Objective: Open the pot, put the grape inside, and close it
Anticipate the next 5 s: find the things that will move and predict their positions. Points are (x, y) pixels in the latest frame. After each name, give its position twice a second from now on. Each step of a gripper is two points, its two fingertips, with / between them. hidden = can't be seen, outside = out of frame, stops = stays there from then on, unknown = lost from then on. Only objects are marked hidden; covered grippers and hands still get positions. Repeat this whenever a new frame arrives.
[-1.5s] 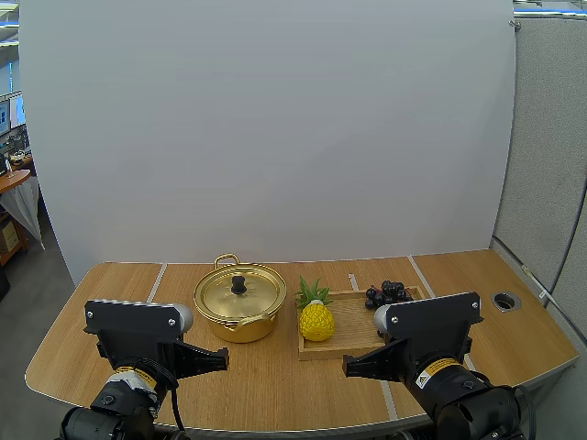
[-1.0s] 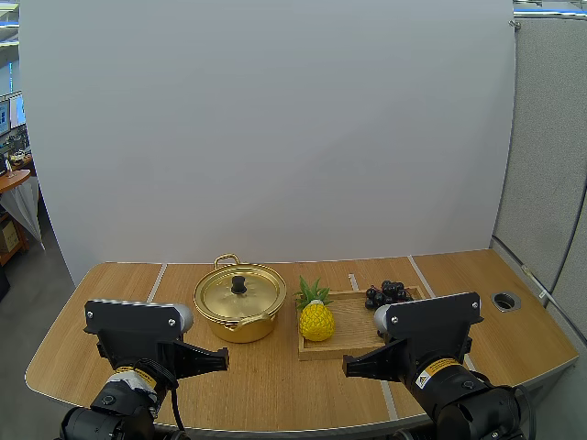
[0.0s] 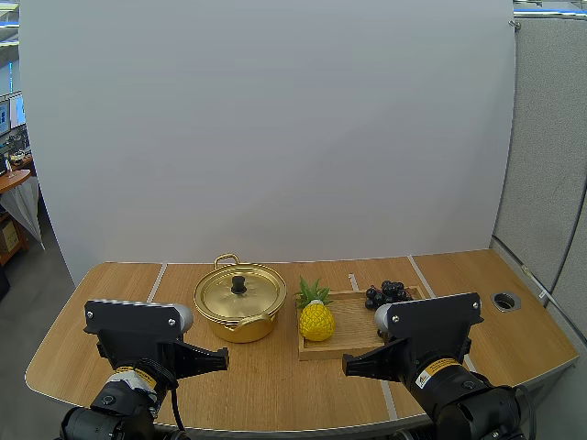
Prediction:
robot's left gripper: (178, 323)/(178, 323) (160, 269)/(160, 269) (146, 253)/(146, 253) (160, 257)/(160, 257) (182, 254)/(183, 254) (163, 258)/(208, 263) (197, 239)/(232, 265) (236, 246)/(262, 269) (243, 267)/(266, 287) (235, 273)/(258, 293) (233, 278)/(256, 298)
robot's right gripper: (390, 335)/(390, 335) (400, 282)/(400, 282) (410, 261)/(410, 261) (398, 285)/(398, 285) (388, 286)/(388, 286) (361, 280)/(411, 278) stops

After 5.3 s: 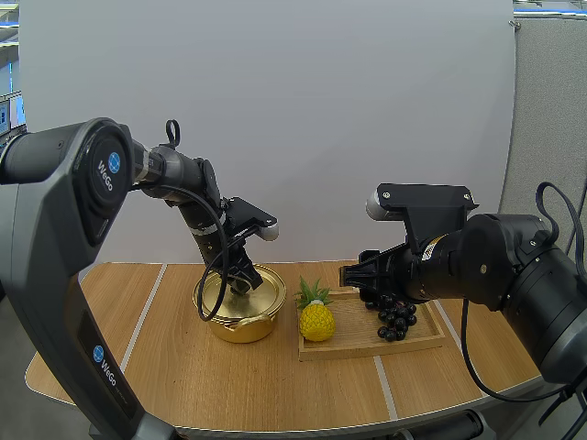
gold pot lid with black knob: (239, 291) (234, 254) (224, 113) (216, 57) (207, 2) stops
robot's left gripper: (238, 283)/(248, 291) (233, 233)/(242, 241) (215, 87)/(228, 96) outside/(219, 6) outside stops
robot's right gripper: (360, 280)/(410, 278) (360, 280)/(410, 278) (360, 280)/(410, 278) (360, 280)/(411, 278) (366, 261)/(415, 260) (382, 270)/(426, 270) (382, 294)/(421, 291) (381, 299)/(420, 296) (380, 313)/(416, 310) (379, 321)/(414, 318) (385, 319)/(408, 317)

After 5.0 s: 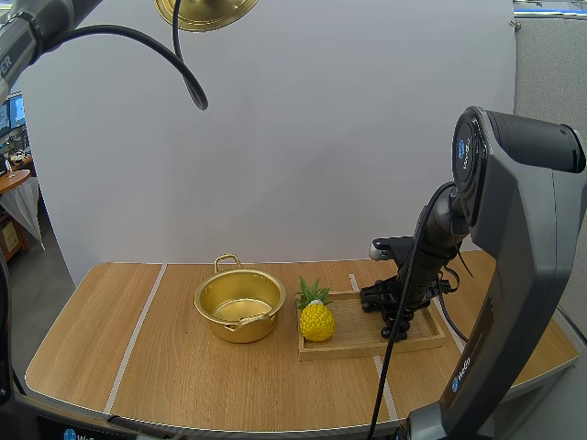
bunch of dark grapes: (389, 310) (394, 274) (347, 228) (285, 226) (246, 252) (238, 274) (238, 293) stops
robot's right gripper: (385, 319)/(408, 317) (391, 275)/(413, 272) (346, 217)/(368, 214) (276, 220)/(297, 215) (239, 255)/(256, 250) (237, 264)/(252, 259) (240, 292)/(255, 286) (243, 295)/(257, 290) (238, 298)/(262, 288) (228, 266)/(262, 253) (222, 224)/(260, 213)

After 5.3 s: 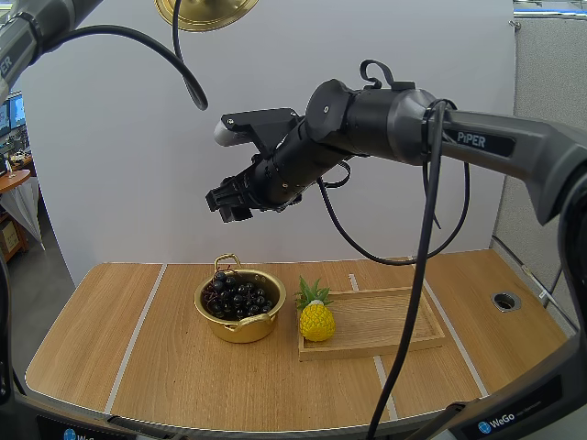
gold pot lid with black knob: (206, 0) (206, 0) (206, 0) (206, 0) (206, 0) (206, 0) (216, 45) (224, 120) (230, 225) (234, 261) (238, 276)
robot's left gripper: outside outside outside outside outside outside (205, 41)/(221, 49) (216, 103)/(230, 110) (228, 207)/(239, 215) (233, 248)/(243, 256) (239, 263)/(248, 270)
robot's right gripper: (225, 215)/(257, 206) (243, 213)/(243, 213) (262, 215)/(262, 215) (289, 240)/(289, 240) (327, 296)/(327, 296) (364, 303)/(364, 303) stops

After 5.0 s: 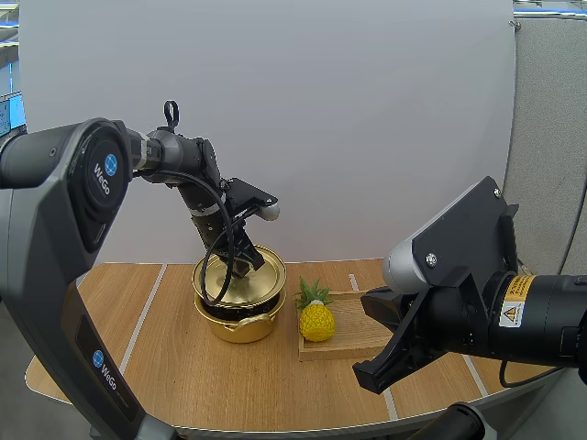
gold pot lid with black knob: (238, 276) (238, 279) (238, 286) (238, 290) stops
robot's left gripper: (239, 263)/(248, 270) (239, 265)/(248, 272) (240, 278)/(248, 285) (239, 281)/(248, 288) (234, 277)/(255, 294) (231, 253)/(255, 272) (203, 146)/(237, 175) (139, 76)/(196, 112) (92, 82)/(158, 118) (144, 250)/(144, 250) (149, 205)/(149, 205)
robot's right gripper: (368, 303)/(368, 303) (368, 303)/(368, 303) (368, 303)/(368, 303) (368, 303)/(368, 303) (368, 303)/(368, 303) (368, 303)/(368, 303) (368, 303)/(368, 303) (369, 303)/(369, 303) (380, 289)/(380, 289) (403, 245)/(403, 245) (399, 217)/(399, 217)

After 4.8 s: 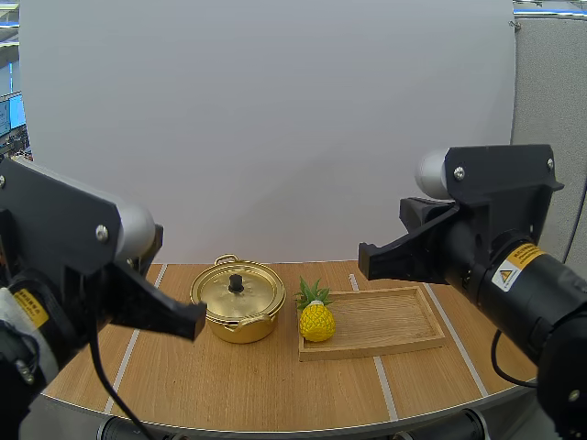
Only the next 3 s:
robot's left gripper: (155, 232)/(155, 232) (166, 245)/(166, 245) (174, 278)/(174, 278) (184, 323)/(185, 323) stops
robot's right gripper: (405, 213)/(405, 213) (392, 249)/(392, 249) (388, 279)/(388, 279) (385, 326)/(385, 326) (387, 336)/(387, 336) (392, 335)/(392, 335) (397, 334)/(397, 334)

